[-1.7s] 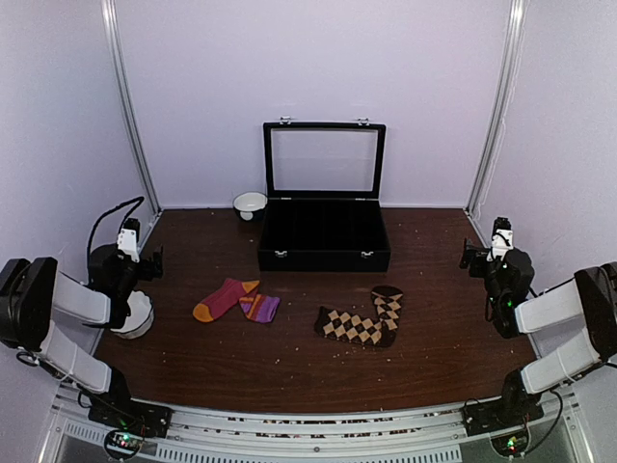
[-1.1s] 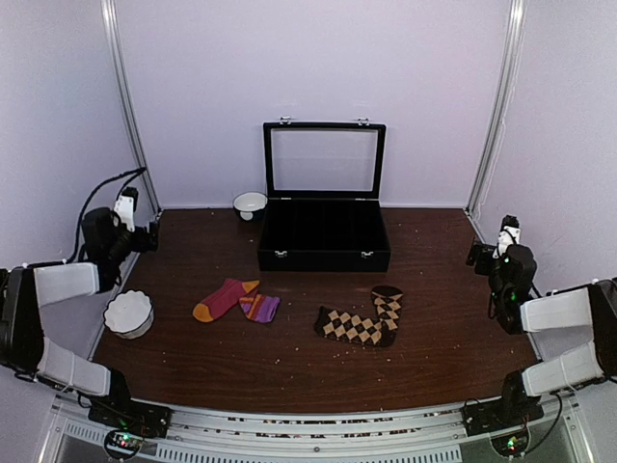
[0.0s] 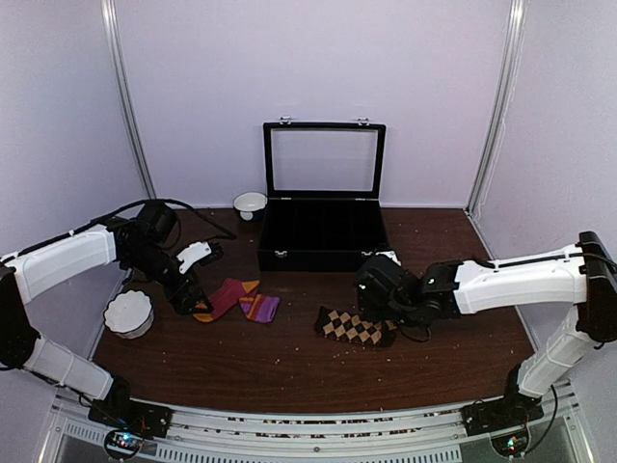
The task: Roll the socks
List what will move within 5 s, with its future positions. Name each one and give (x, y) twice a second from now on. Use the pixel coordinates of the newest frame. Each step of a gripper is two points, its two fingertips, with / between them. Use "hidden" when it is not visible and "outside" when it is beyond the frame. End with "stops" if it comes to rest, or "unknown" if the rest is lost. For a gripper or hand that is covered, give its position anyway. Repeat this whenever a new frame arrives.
brown argyle sock: (364, 321) (364, 321) (364, 321) (364, 321) (366, 321) (373, 300) (366, 298) (352, 306) (339, 322) (325, 339) (319, 341)
robot's left gripper: (199, 283)/(212, 309) (213, 293)/(223, 322) (200, 290)/(211, 320) (186, 285)/(199, 314) (187, 284)/(199, 313) (187, 284)/(199, 313) (187, 280)/(198, 309) (184, 277)/(196, 306) (185, 279)/(197, 306) (204, 280)/(212, 308) (229, 311)/(224, 348)
robot's right gripper: (363, 298)/(392, 295) (360, 317)/(384, 312) (306, 311)/(324, 309) (308, 319)/(322, 317) (325, 318)/(326, 318) (356, 261)/(356, 261) (399, 225)/(400, 225) (343, 240)/(344, 240) (290, 383)/(294, 375) (306, 328)/(322, 318) (332, 337)/(335, 336)

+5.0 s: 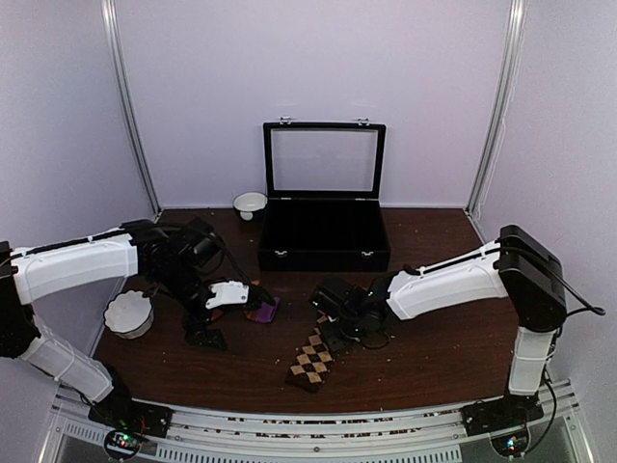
brown argyle sock: (319, 340) (314, 332) (315, 323) (315, 323) (315, 323) (315, 323) (316, 323) (317, 322) stops
robot's left gripper: (231, 312)/(226, 349) (257, 317)/(250, 356) (243, 305)/(240, 341) (222, 296)/(226, 329) (222, 297)/(225, 329) (225, 304)/(224, 336) (230, 316)/(225, 349) (261, 344)/(246, 379) (285, 348)/(272, 373) (289, 353)/(278, 373) (289, 356)/(283, 367)
robot's right gripper: (332, 336)/(335, 335) (320, 321)/(332, 315) (299, 377)/(317, 352) (284, 379)/(294, 362) (289, 375)/(290, 373) (293, 379)/(295, 376) (293, 374)/(293, 374) (299, 373)/(299, 373) (302, 371)/(309, 369) (320, 360)/(332, 354) (350, 328)/(389, 312)

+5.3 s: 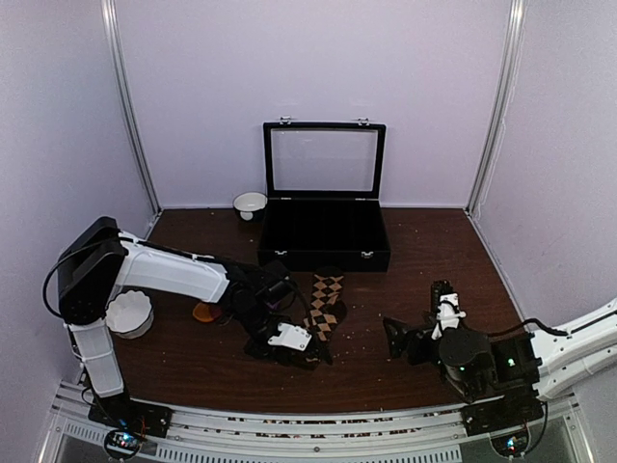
robot's left gripper: (289, 359)/(286, 364) (291, 360)/(291, 361) (289, 364)/(289, 364) (287, 366)/(287, 367) (286, 364)/(286, 364) (281, 352)/(273, 370) (289, 348)/(275, 374) (296, 352)/(286, 370) (292, 363)/(288, 369) (294, 365)/(293, 366) (294, 371)/(294, 371)
robot's right gripper: (385, 322)/(422, 315) (325, 385)/(355, 352) (306, 398)/(322, 366) (304, 382)/(312, 363) (303, 380)/(306, 371) (307, 373)/(307, 373) (306, 365)/(306, 365) (305, 371)/(305, 371) (304, 372)/(304, 372) (306, 372)/(312, 372) (327, 394)/(340, 383)

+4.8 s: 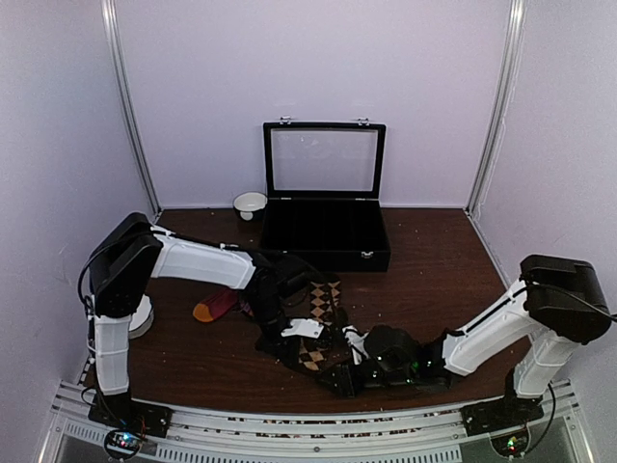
robot's left gripper: (295, 367)/(294, 368) (292, 373)/(292, 374) (293, 372)/(293, 373) (293, 373)/(293, 373) (293, 373)/(293, 373) (290, 371)/(289, 378) (278, 341)/(270, 361) (294, 372)/(280, 391) (295, 368)/(285, 384) (295, 372)/(291, 377) (298, 370)/(297, 372)
robot's right gripper: (316, 381)/(328, 375) (314, 397)/(336, 375) (326, 404)/(343, 375) (303, 398)/(309, 378) (302, 387)/(304, 377) (303, 381)/(304, 379) (305, 384)/(305, 384) (307, 382)/(307, 382) (309, 382)/(309, 382) (312, 380)/(312, 380) (316, 381)/(322, 375)

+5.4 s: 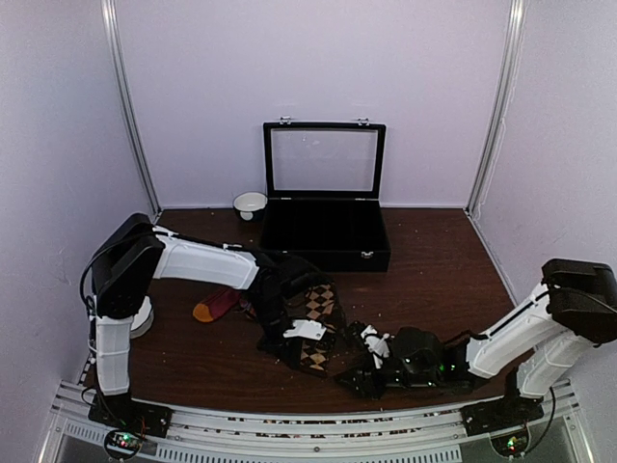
robot's left gripper: (297, 368)/(296, 368) (293, 376)/(293, 377) (290, 376)/(290, 377) (291, 376)/(291, 376) (291, 375)/(290, 376) (281, 362)/(277, 372) (288, 359)/(280, 375) (290, 367)/(284, 379) (292, 367)/(290, 370) stops
robot's right gripper: (334, 379)/(346, 367) (365, 337)/(401, 317) (333, 388)/(353, 359) (303, 391)/(311, 371) (309, 386)/(311, 380) (310, 378)/(311, 377) (307, 380)/(308, 379) (302, 378)/(303, 378) (304, 378)/(310, 375) (335, 376)/(344, 370) (333, 365)/(365, 336)

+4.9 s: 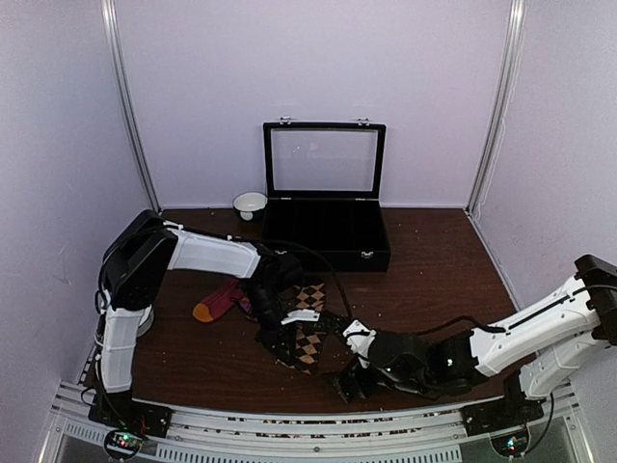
robot's left gripper: (292, 363)/(292, 365) (292, 366)/(292, 368) (291, 366)/(291, 367) (291, 366)/(291, 367) (291, 366)/(291, 367) (289, 363)/(287, 369) (279, 343)/(274, 356) (282, 360)/(274, 375) (285, 361)/(280, 370) (287, 363)/(287, 364) (286, 356)/(286, 358)
robot's right gripper: (323, 375)/(353, 344) (335, 379)/(365, 345) (303, 398)/(312, 372) (297, 384)/(302, 366) (298, 380)/(302, 369) (300, 372)/(301, 369) (298, 373)/(298, 373) (295, 369)/(295, 369) (297, 368)/(297, 368) (302, 367)/(307, 366) (333, 369)/(345, 362)

